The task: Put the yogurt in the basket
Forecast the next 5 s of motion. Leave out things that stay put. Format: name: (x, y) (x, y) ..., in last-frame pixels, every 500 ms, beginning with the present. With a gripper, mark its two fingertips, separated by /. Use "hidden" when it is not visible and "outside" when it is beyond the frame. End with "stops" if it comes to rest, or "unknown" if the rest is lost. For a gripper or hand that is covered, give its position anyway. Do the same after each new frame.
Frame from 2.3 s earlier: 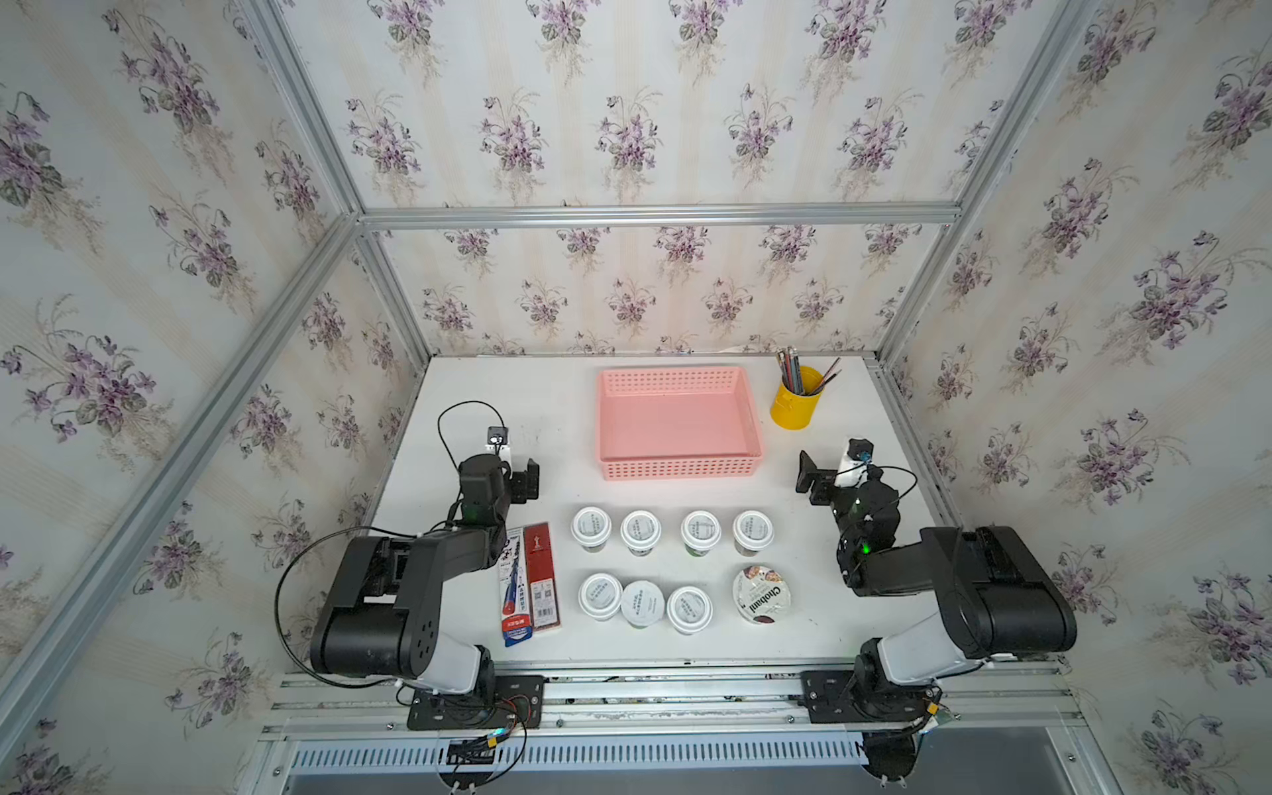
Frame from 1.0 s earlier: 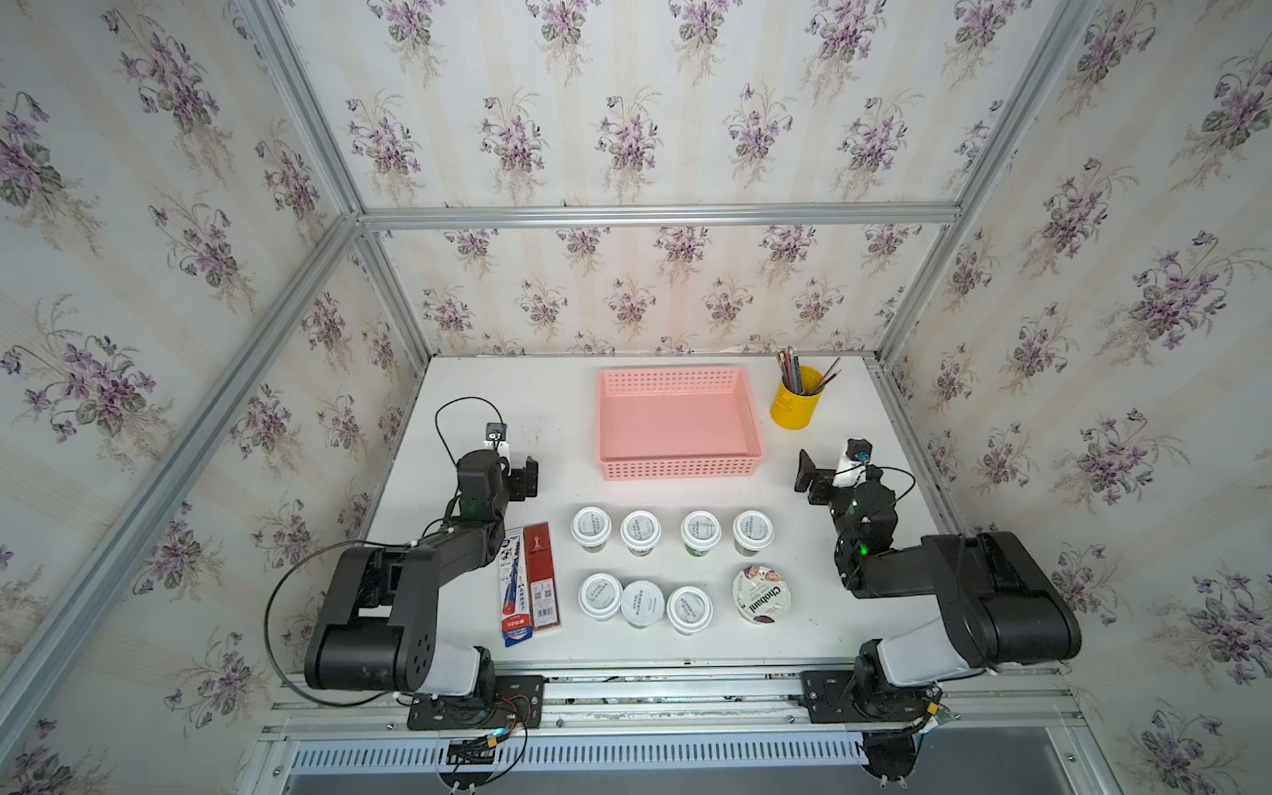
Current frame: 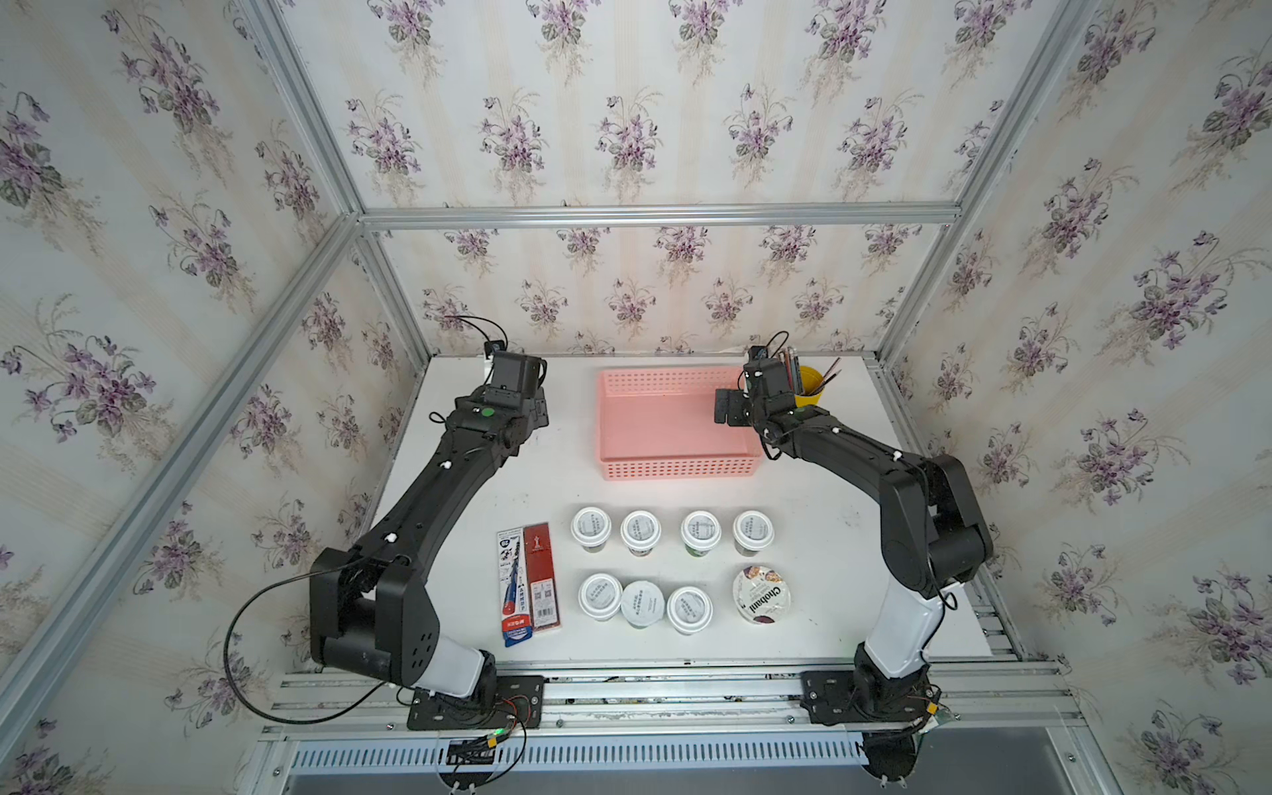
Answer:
pink plastic basket: (678, 421) (678, 421) (675, 421) (666, 421) (654, 422) stops
robot's left gripper: (472, 410)/(525, 402) (455, 414)/(509, 405) (456, 417)/(510, 408) (465, 417)/(520, 408) (469, 416)/(523, 407) (475, 417)/(530, 408) (497, 421)/(549, 413) (538, 434)/(585, 426) (566, 451)/(607, 439) (535, 433)/(583, 423) (507, 437)/(559, 428)
robot's right gripper: (718, 399)/(763, 400) (720, 398)/(761, 398) (721, 404)/(753, 404) (720, 409)/(740, 408) (714, 420)/(731, 418) (707, 420)/(724, 416) (712, 419)/(730, 415) (715, 409)/(740, 403) (728, 444)/(756, 441) (740, 516)/(778, 514) (738, 544)/(782, 539)

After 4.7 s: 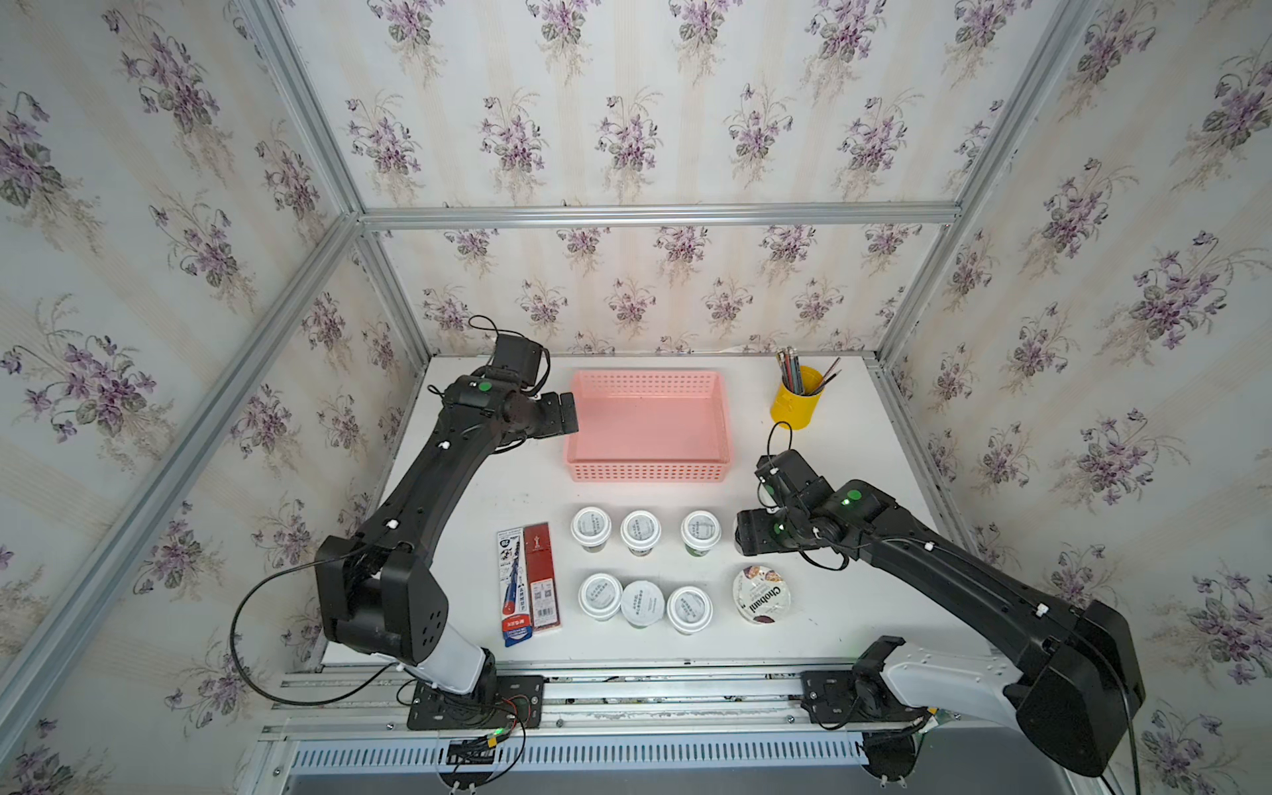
robot's right gripper: (737, 537)/(778, 533) (736, 542)/(780, 538) (734, 540)/(777, 534) (731, 538)/(773, 530) (733, 536)/(770, 529) (733, 510)/(768, 503) (705, 441)/(741, 433) (673, 399)/(705, 391) stops

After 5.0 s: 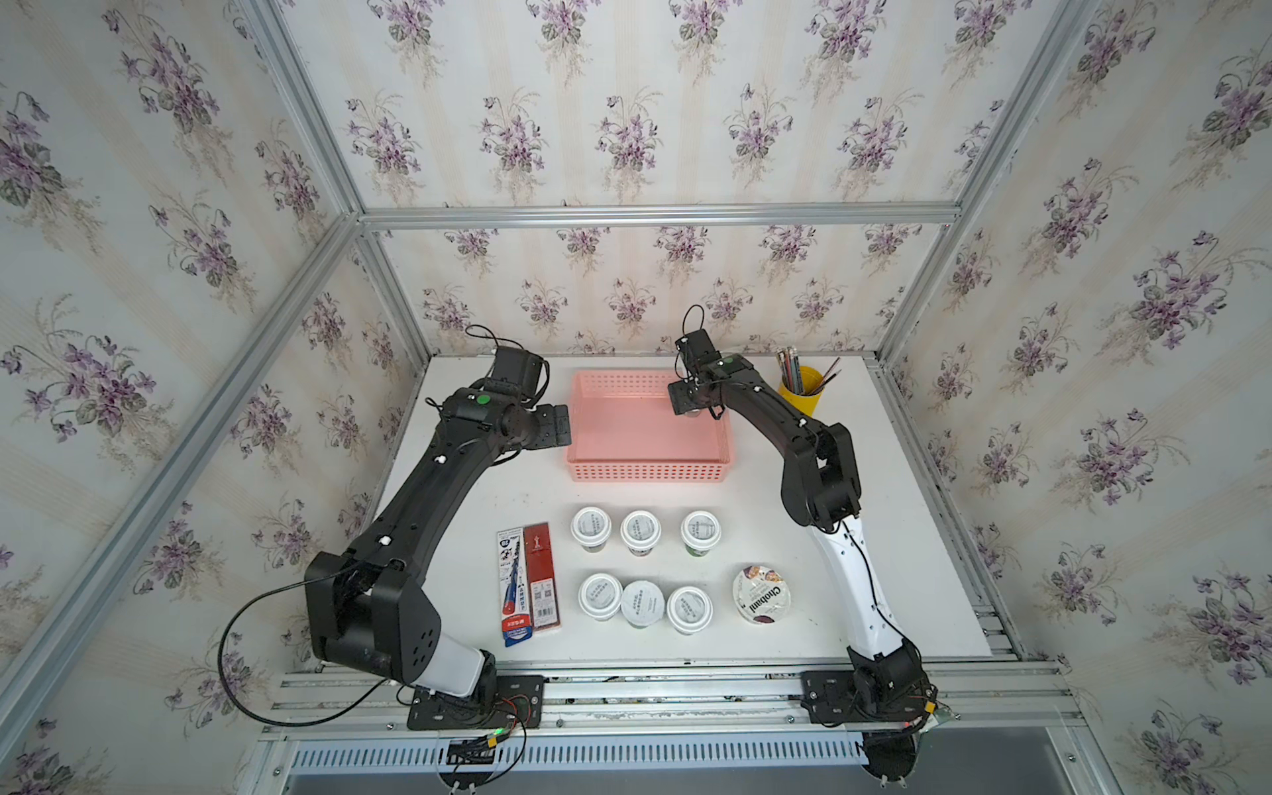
robot's right gripper: (678, 401)/(708, 394) (676, 399)/(710, 390) (676, 391)/(709, 383) (683, 388)/(712, 381) (685, 387)/(714, 380) (680, 373)/(713, 366) (680, 437)/(715, 427) (692, 522)/(729, 506) (684, 538)/(723, 520) stops

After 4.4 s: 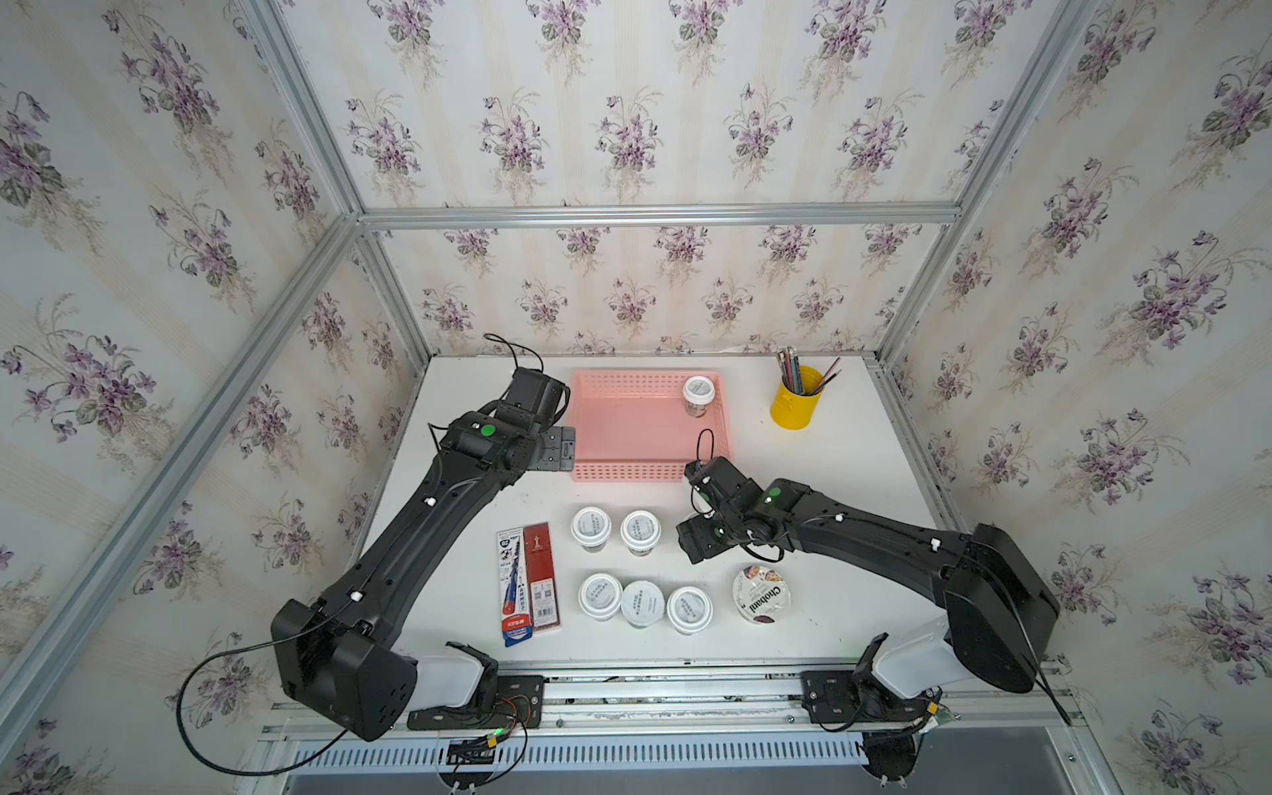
robot's right gripper: (682, 544)/(720, 525) (681, 546)/(718, 527) (679, 543)/(716, 524) (680, 541)/(715, 523) (683, 542)/(717, 525) (683, 540)/(717, 524) (677, 516)/(712, 498) (663, 449)/(699, 434) (662, 418)/(695, 406) (669, 430)/(700, 419) (668, 430)/(702, 419)

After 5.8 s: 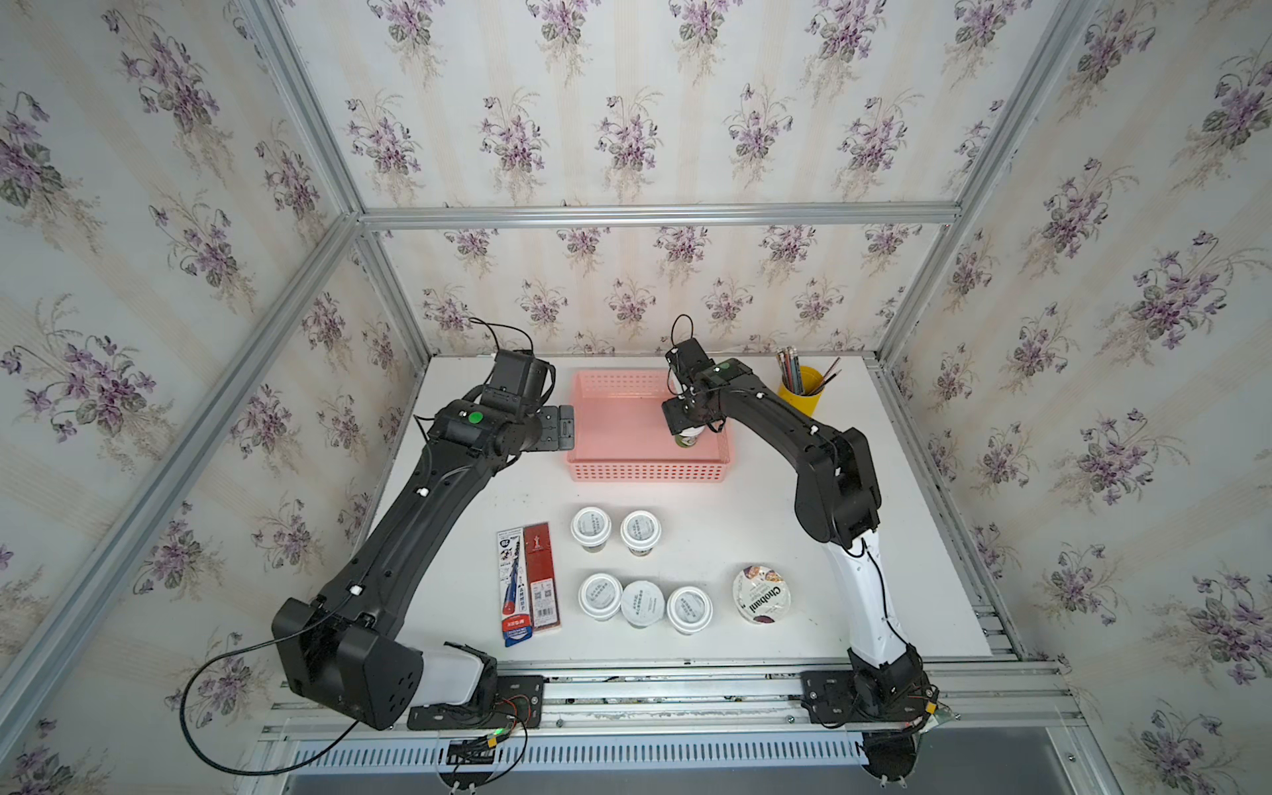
white-lidded yogurt cup: (686, 427) (691, 426) (695, 425) (698, 423) (709, 420) stops
robot's right gripper: (673, 423)/(702, 413) (676, 421)/(705, 412) (681, 420)/(711, 410) (682, 419)/(714, 407) (697, 417)/(728, 407) (693, 414)/(725, 404) (712, 426)/(744, 420) (722, 450)/(748, 448) (723, 456)/(748, 455) (716, 462)/(740, 460) (717, 454)/(746, 450)

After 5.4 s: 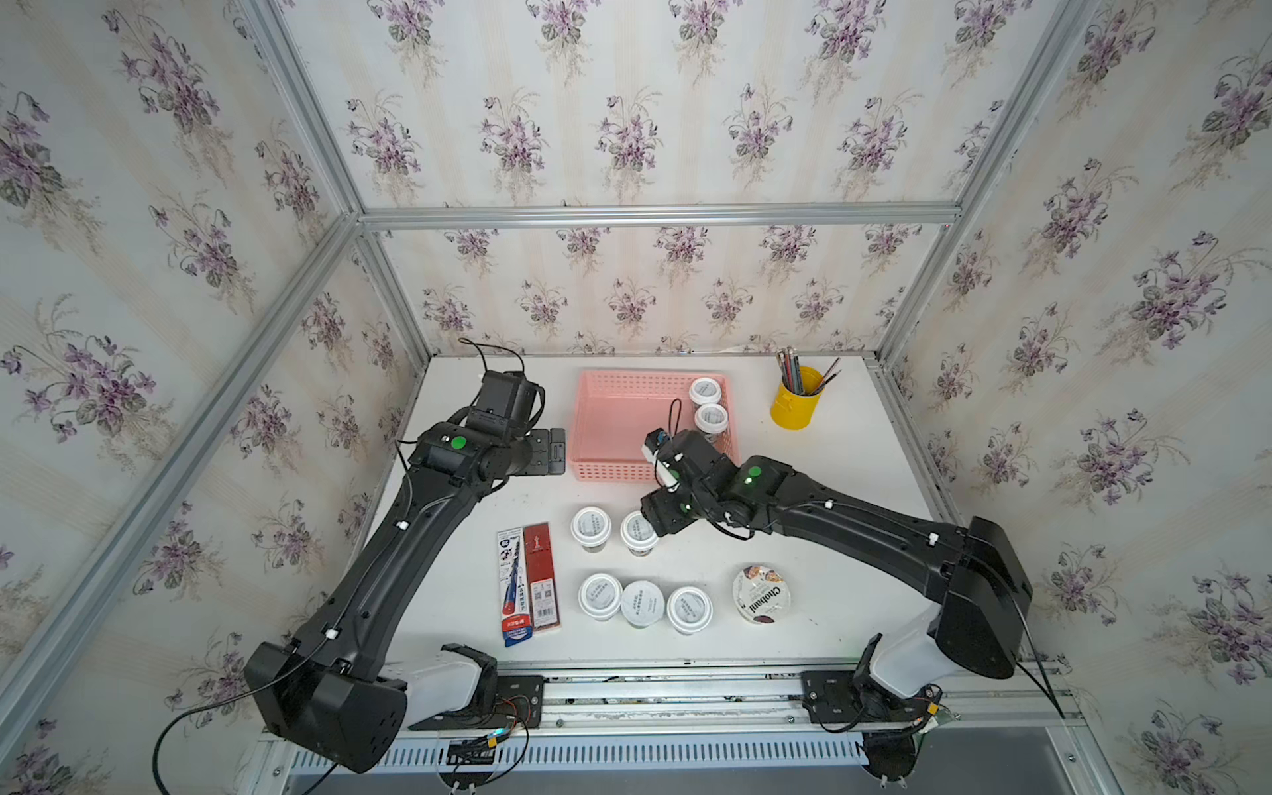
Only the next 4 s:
robot's right gripper: (644, 511)/(678, 492) (622, 539)/(658, 513) (621, 538)/(650, 516) (631, 532)/(661, 510) (627, 536)/(664, 509) (631, 537)/(665, 513) (634, 536)/(666, 514) (641, 514)/(675, 494) (671, 450)/(707, 437)

